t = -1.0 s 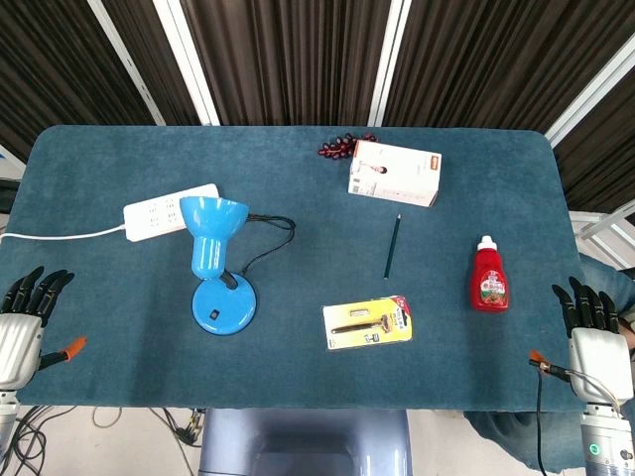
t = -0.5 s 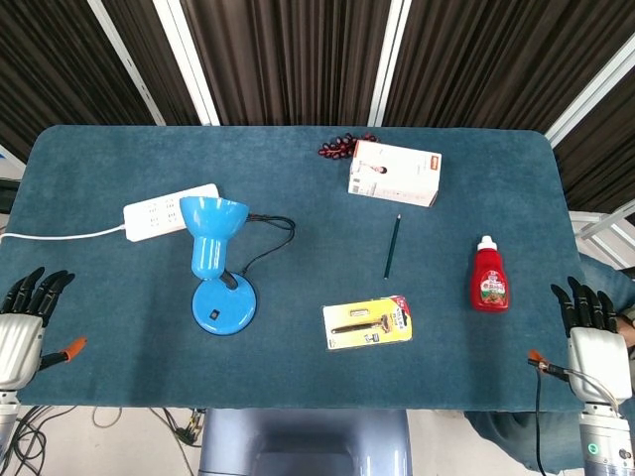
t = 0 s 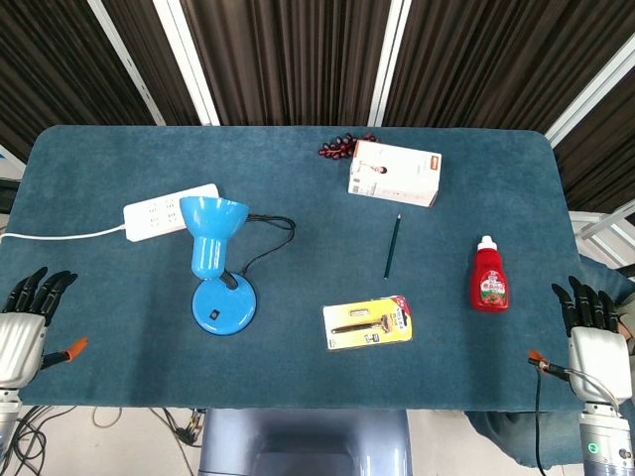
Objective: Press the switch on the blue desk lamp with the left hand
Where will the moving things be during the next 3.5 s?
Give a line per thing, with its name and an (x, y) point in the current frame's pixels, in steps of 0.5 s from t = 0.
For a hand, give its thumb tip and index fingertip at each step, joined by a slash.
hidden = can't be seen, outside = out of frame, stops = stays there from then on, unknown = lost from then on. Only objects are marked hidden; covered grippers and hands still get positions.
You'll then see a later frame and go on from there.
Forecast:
left robot hand: (86, 339)/(76, 275) (105, 325)/(108, 280) (153, 329)/(170, 296) (183, 342)/(202, 310) (192, 342)/(215, 312) stops
right robot hand: (531, 351)/(554, 286) (533, 350)/(556, 285) (537, 348)/(564, 283) stops

